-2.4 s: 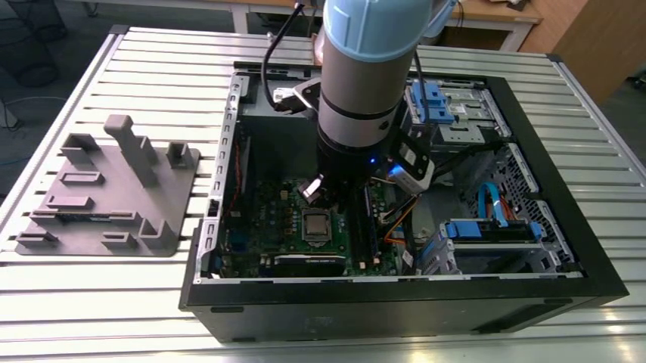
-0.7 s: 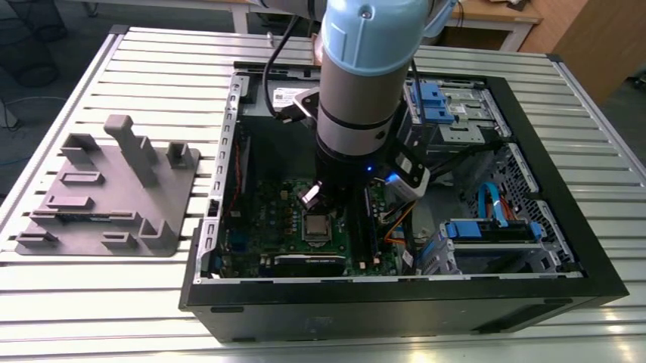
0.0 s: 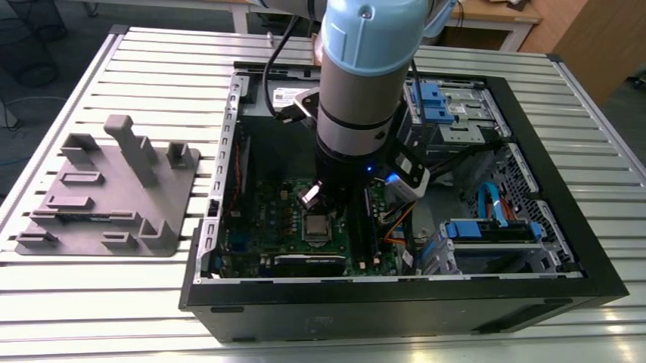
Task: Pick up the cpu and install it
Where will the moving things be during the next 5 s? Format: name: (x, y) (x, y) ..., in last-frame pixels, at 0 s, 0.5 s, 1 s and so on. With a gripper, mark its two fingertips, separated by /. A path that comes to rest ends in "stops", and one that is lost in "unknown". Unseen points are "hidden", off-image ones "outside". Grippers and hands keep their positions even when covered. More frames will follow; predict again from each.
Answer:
gripper: (341, 222)/(341, 222) (341, 222)/(341, 222) (341, 224)/(341, 225) (341, 227)/(341, 227) (341, 231)/(341, 231) (341, 233)/(341, 233) (341, 235)/(341, 236) (341, 237)/(340, 238) stops

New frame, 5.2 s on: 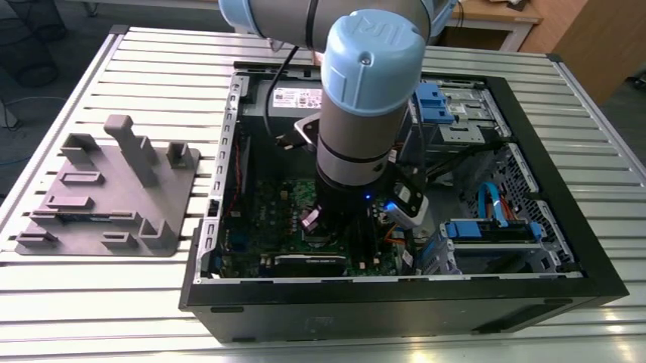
gripper: (341, 243)/(341, 243) (342, 244)/(342, 244) (343, 244)/(342, 244) (343, 245)/(343, 245) (343, 246)/(343, 247) (343, 247)/(343, 247) (344, 244)/(343, 244) (345, 238)/(345, 238) (346, 234)/(346, 235) (337, 234)/(337, 235) (331, 232)/(331, 233)

